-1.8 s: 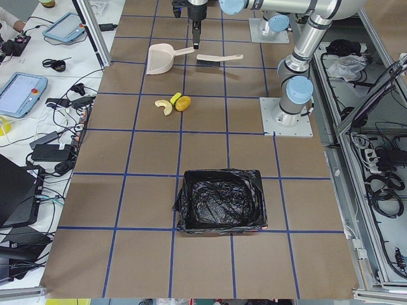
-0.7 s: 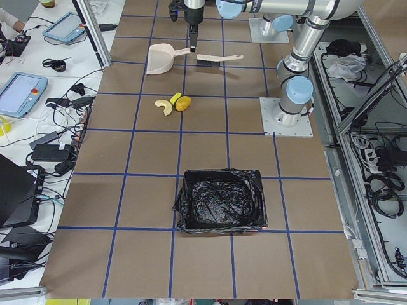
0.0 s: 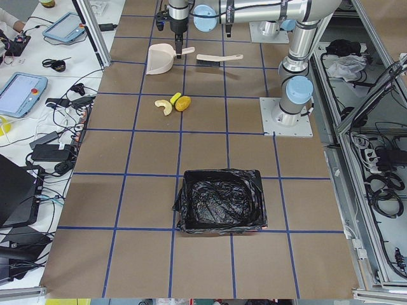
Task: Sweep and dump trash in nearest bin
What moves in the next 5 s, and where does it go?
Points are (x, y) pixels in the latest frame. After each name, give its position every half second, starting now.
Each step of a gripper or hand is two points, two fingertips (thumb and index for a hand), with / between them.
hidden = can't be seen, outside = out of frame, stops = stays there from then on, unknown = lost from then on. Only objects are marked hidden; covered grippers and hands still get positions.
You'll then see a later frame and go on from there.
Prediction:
beige dustpan: (164, 58) (164, 58) (164, 58) (164, 58) (164, 58) (164, 58) (164, 57) (158, 58) (148, 62) (139, 66) (141, 89)
beige hand brush: (216, 60) (216, 60) (216, 60) (216, 59) (217, 56) (219, 52) (219, 48) stops
robot's left gripper: (179, 58)/(179, 46) (178, 50)/(178, 38) (180, 52)/(180, 40) (182, 55)/(183, 44) (185, 56)/(186, 45) (187, 56)/(188, 48) (188, 56)/(189, 50) (188, 54)/(188, 51) (178, 54)/(180, 50) (164, 66)/(167, 62) (160, 90)/(165, 86)
robot's right gripper: (228, 37)/(230, 28) (233, 58)/(234, 48) (235, 61)/(236, 52) (236, 60)/(236, 56) (235, 59)/(236, 56) (237, 53)/(238, 50) (238, 45)/(238, 41) (236, 42)/(236, 39) (234, 41)/(235, 37) (235, 41)/(235, 37) (238, 43)/(238, 39)

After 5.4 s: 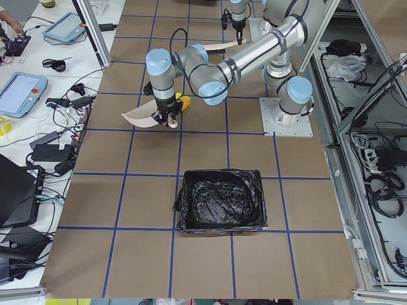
beige dustpan: (146, 115) (156, 121) (167, 128) (177, 134) (176, 133) stops
beige hand brush: (221, 46) (221, 47) (220, 48) (219, 49) (219, 50) (219, 50) (219, 50) (219, 50) (218, 50) (213, 50) (209, 49)
robot's left gripper: (168, 126)/(174, 123) (171, 151)/(178, 150) (168, 158)/(175, 158) (167, 157)/(174, 157) stops
robot's right gripper: (239, 45)/(239, 41) (239, 47)/(239, 43) (238, 49)/(238, 45) (238, 50)/(238, 47) (238, 50)/(238, 47) (237, 50)/(237, 47) (237, 51)/(237, 46) (237, 51)/(237, 47) (237, 51)/(237, 48) (231, 50)/(231, 46) (228, 49)/(228, 46)

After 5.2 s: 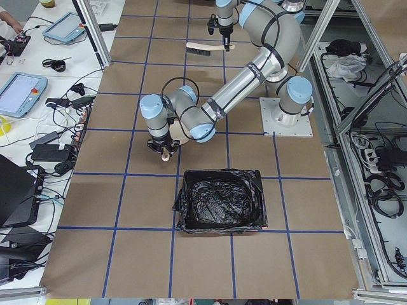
beige hand brush: (207, 49) (199, 68) (191, 87) (189, 93) (187, 98) (184, 102) (182, 96) (180, 90) (176, 90) (171, 92) (169, 93)
robot's right gripper: (227, 52)/(227, 48) (218, 78)/(219, 74) (209, 94)/(211, 91) (211, 100)/(212, 96) (209, 106)/(210, 102) (207, 110)/(207, 107) (210, 105)/(209, 102) (204, 93)/(204, 90) (191, 87)/(193, 84) (185, 93)/(187, 90) (188, 101)/(189, 98)

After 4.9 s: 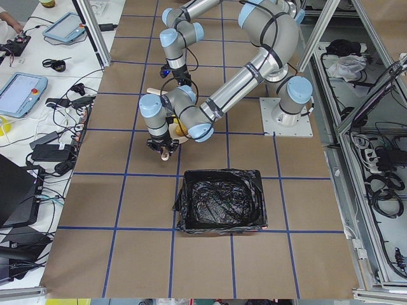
beige dustpan: (174, 132) (174, 132) (174, 132) (174, 132) (174, 131) (175, 131) (175, 138) (183, 158) (196, 189) (208, 206) (216, 211)
beige hand brush: (168, 93) (174, 96) (179, 99) (185, 101) (184, 81) (193, 63) (202, 58) (209, 57) (213, 60) stops
pale curved croissant: hidden hidden hidden (168, 129) (168, 128) (168, 128) (167, 136) (177, 156) (193, 186) (205, 198) (212, 200)
orange oval bread roll: (182, 130) (182, 130) (182, 130) (182, 131) (182, 130) (184, 129) (191, 133) hidden hidden hidden (242, 207)
robot's left gripper: (164, 154)/(171, 154) (164, 154)/(171, 154) (164, 154)/(171, 154) (164, 154)/(171, 154) (164, 154)/(171, 154) (165, 151)/(172, 151) (171, 158)/(179, 157) (189, 187)/(198, 186) (211, 224)/(221, 223) (212, 243)/(222, 243) (212, 241)/(223, 242)
robot's right gripper: (187, 100)/(189, 97) (191, 102)/(191, 100) (205, 104)/(203, 101) (204, 99)/(203, 96) (198, 84)/(199, 81) (215, 61)/(215, 58) (224, 55)/(224, 52) (231, 59)/(230, 56) (233, 60)/(233, 57) stops

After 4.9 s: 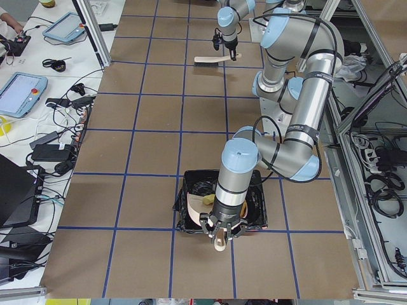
beige dustpan: (216, 212) (215, 211) (207, 200) (183, 164) (158, 128) (140, 98) (139, 84) (138, 73) (137, 66) (137, 59) (144, 58)
pale curved croissant: (212, 200) hidden hidden hidden hidden (221, 189) stops
orange oval bread roll: (241, 208) (243, 202) (245, 198) stops
robot's left gripper: (214, 242)/(224, 243) (207, 236)/(218, 239) (195, 219)/(206, 221) (175, 173)/(186, 174) (165, 130)/(173, 128) (166, 106)/(173, 103) (168, 92)/(174, 88) (167, 77)/(171, 73) (167, 69)/(171, 65) (168, 62)/(170, 57) (166, 56)/(168, 52)
robot's right gripper: (234, 60)/(234, 57) (234, 61)/(234, 57) (234, 62)/(234, 55) (234, 63)/(233, 53) (234, 62)/(233, 54) (233, 60)/(233, 57) (232, 61)/(232, 57) (232, 61)/(232, 57) (231, 63)/(232, 54) (225, 54)/(225, 44) (216, 27)/(214, 18)

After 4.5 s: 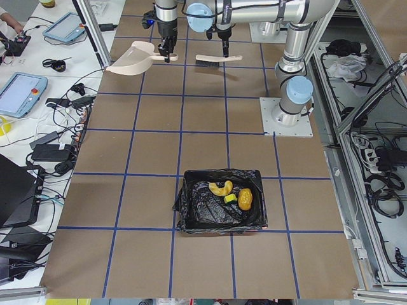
beige dustpan: (137, 59) (144, 58) (151, 56) (158, 55) (163, 57) (163, 58) (164, 59) (165, 59) stops
person's hand: (18, 32)/(22, 34) (17, 32)/(21, 34) (16, 32)/(21, 34) (15, 32)/(20, 34) (8, 33)/(14, 31) outside outside outside outside outside outside
robot's left gripper: (168, 62)/(170, 58) (166, 57)/(168, 52) (170, 54)/(172, 50) (181, 54)/(183, 50) (187, 55)/(188, 51) (187, 57)/(188, 53) (188, 56)/(189, 52) (190, 56)/(191, 52) (192, 57)/(193, 52) (189, 55)/(190, 43) (177, 54)/(177, 41)
robot's right gripper: (225, 56)/(225, 45) (217, 29)/(215, 19) (202, 0)/outside outside outside outside outside outside outside outside outside

